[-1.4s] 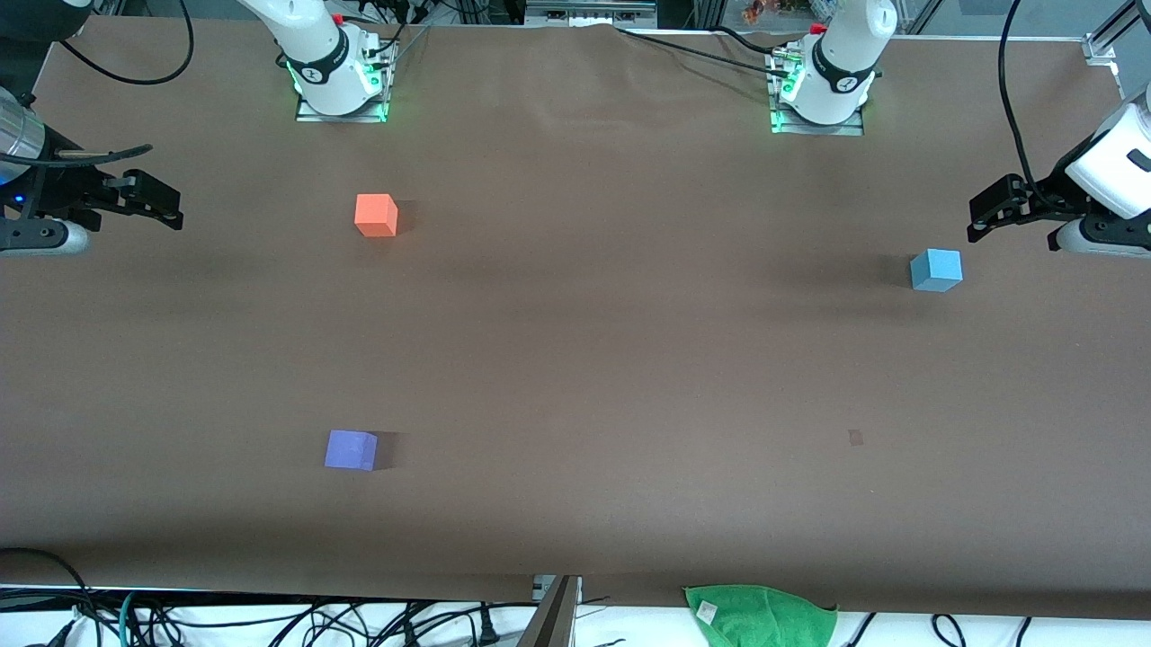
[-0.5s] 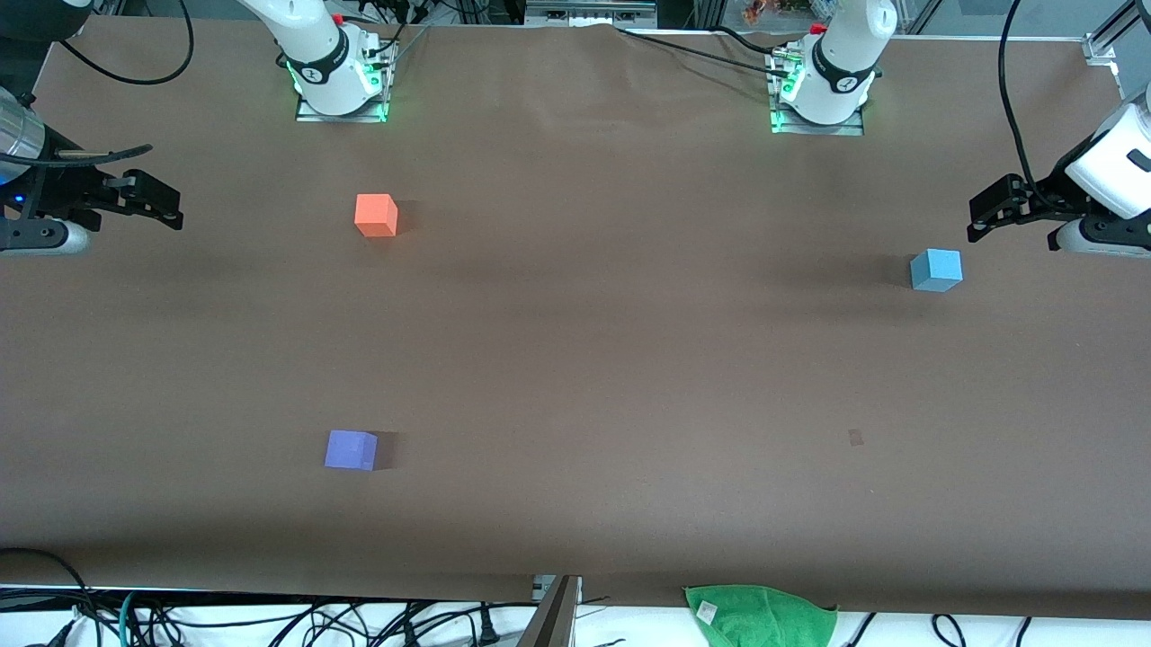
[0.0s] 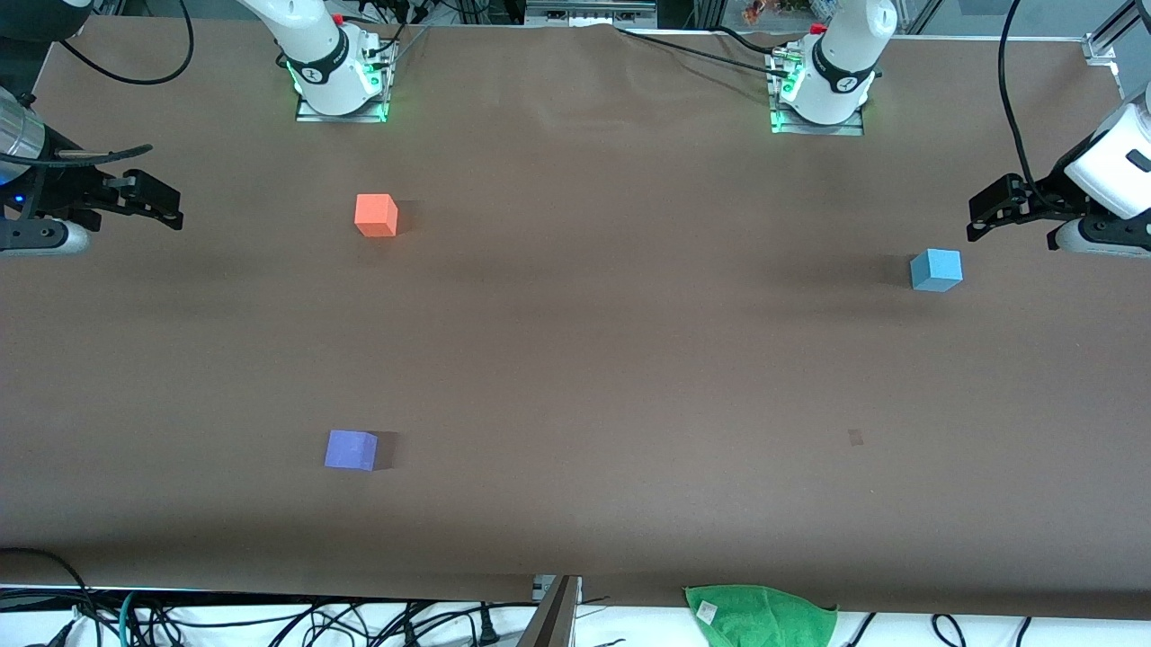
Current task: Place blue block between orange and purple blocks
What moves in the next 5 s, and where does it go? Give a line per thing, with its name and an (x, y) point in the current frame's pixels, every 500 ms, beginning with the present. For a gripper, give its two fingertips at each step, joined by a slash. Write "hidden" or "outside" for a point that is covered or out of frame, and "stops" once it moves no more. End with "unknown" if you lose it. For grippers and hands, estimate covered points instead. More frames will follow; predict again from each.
light blue block: (935, 270) (935, 270) (935, 270) (935, 270) (935, 270) (935, 270) (935, 270) (935, 271) (934, 274) (948, 285) (973, 296)
robot's left gripper: (973, 234)/(1047, 241) (972, 233)/(1046, 240) (967, 229)/(1040, 236) (957, 234)/(1027, 241) (988, 231)/(1052, 237) (953, 253)/(1004, 263) (941, 256)/(986, 266) (919, 259)/(961, 262) (920, 263)/(946, 266) (931, 278)/(958, 281) (966, 282)/(996, 287)

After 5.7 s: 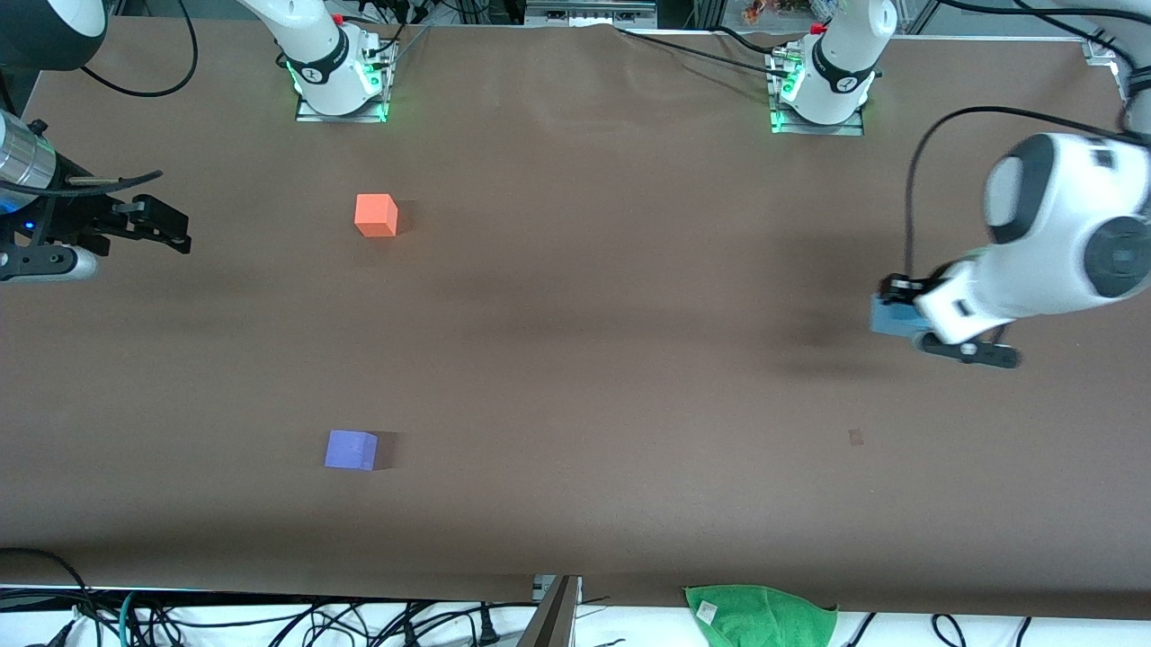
light blue block: (899, 315) hidden hidden hidden hidden hidden (601, 316) stops
robot's left gripper: (885, 297)/(919, 304) (740, 294)/(772, 299) (636, 316)/(666, 317) (594, 315)/(622, 315) (582, 308)/(621, 309) (601, 293)/(653, 293) (744, 279)/(807, 275) (916, 267)/(988, 265) (974, 270)/(1048, 269) (973, 235)/(1050, 245) (974, 234)/(1050, 241)
robot's right gripper: (112, 249)/(186, 247) (132, 256)/(203, 251) (161, 272)/(230, 266) (185, 290)/(252, 282) (195, 300)/(261, 292) (245, 313)/(308, 305) (353, 318)/(412, 315) (485, 310)/(539, 312) (544, 311)/(595, 312) (570, 308)/(618, 307) (578, 312)/(625, 310)

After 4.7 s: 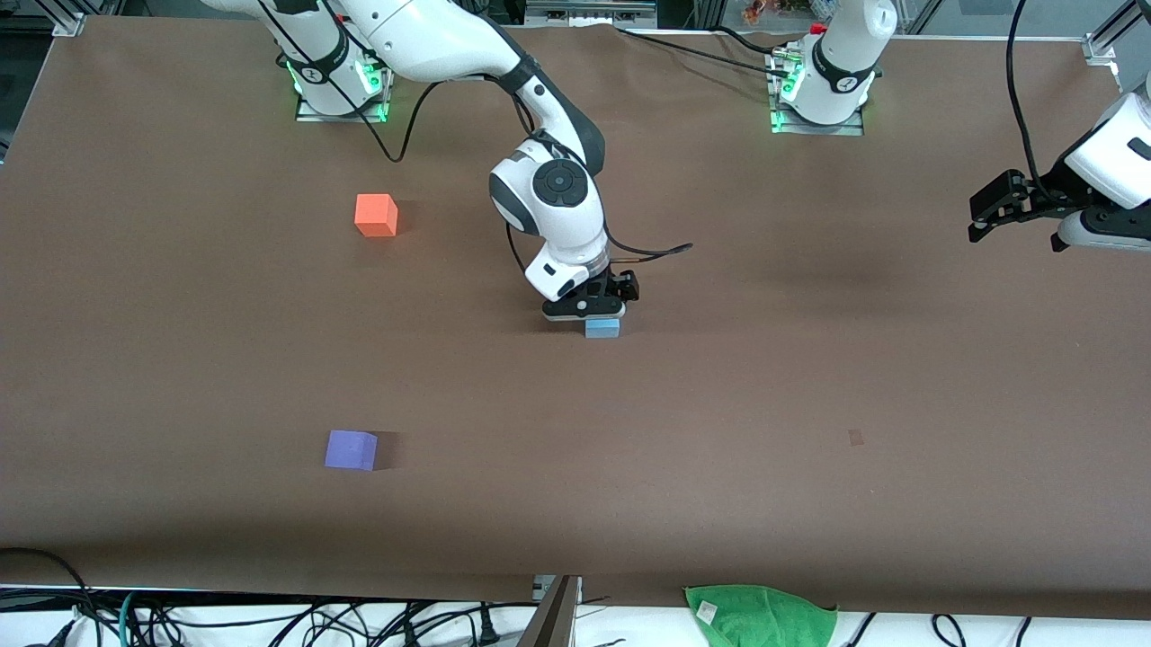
light blue block: (601, 316) (601, 316) (597, 324) (594, 331) (511, 340) (412, 333) (373, 320) (365, 307) stops
robot's right gripper: (574, 309)/(622, 308) (579, 314)/(626, 312) (584, 317)/(624, 315) (587, 329)/(615, 327) (499, 345)/(530, 344) (388, 331)/(418, 333) (352, 316)/(381, 320) (348, 303)/(375, 307) stops

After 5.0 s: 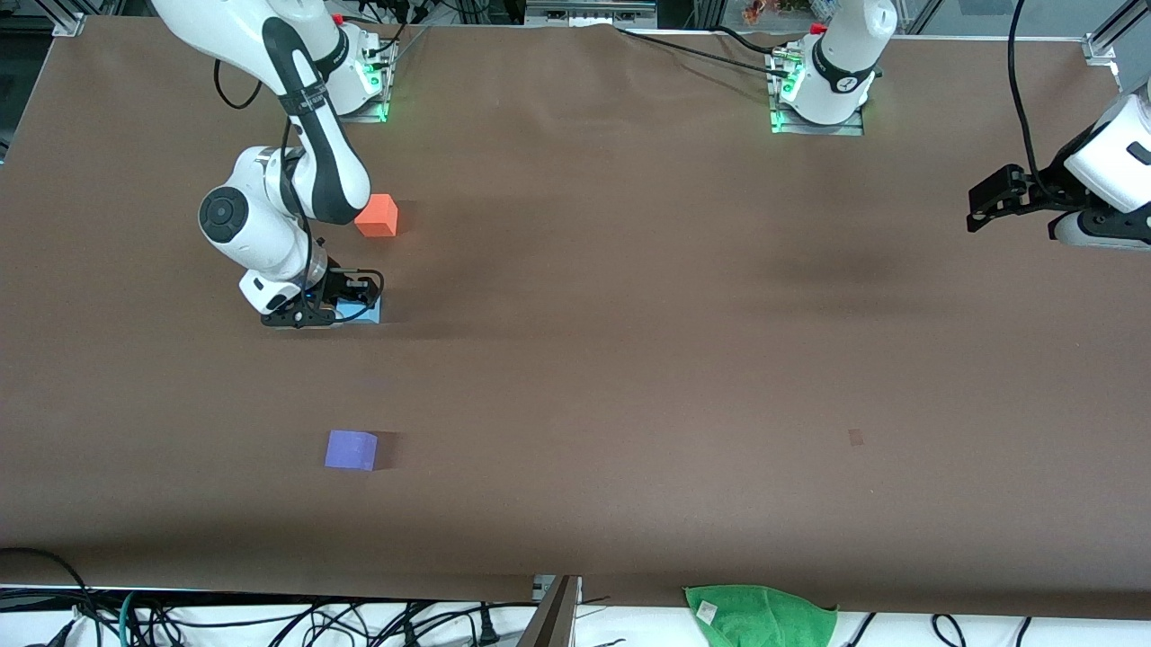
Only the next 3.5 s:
robot's right gripper: (343, 305)/(370, 305) (333, 314)/(379, 310) (265, 316)/(321, 305) (207, 287)/(274, 273) (161, 253)/(232, 235) (99, 228)/(177, 214) (112, 205)/(187, 197) (116, 210)/(191, 201)

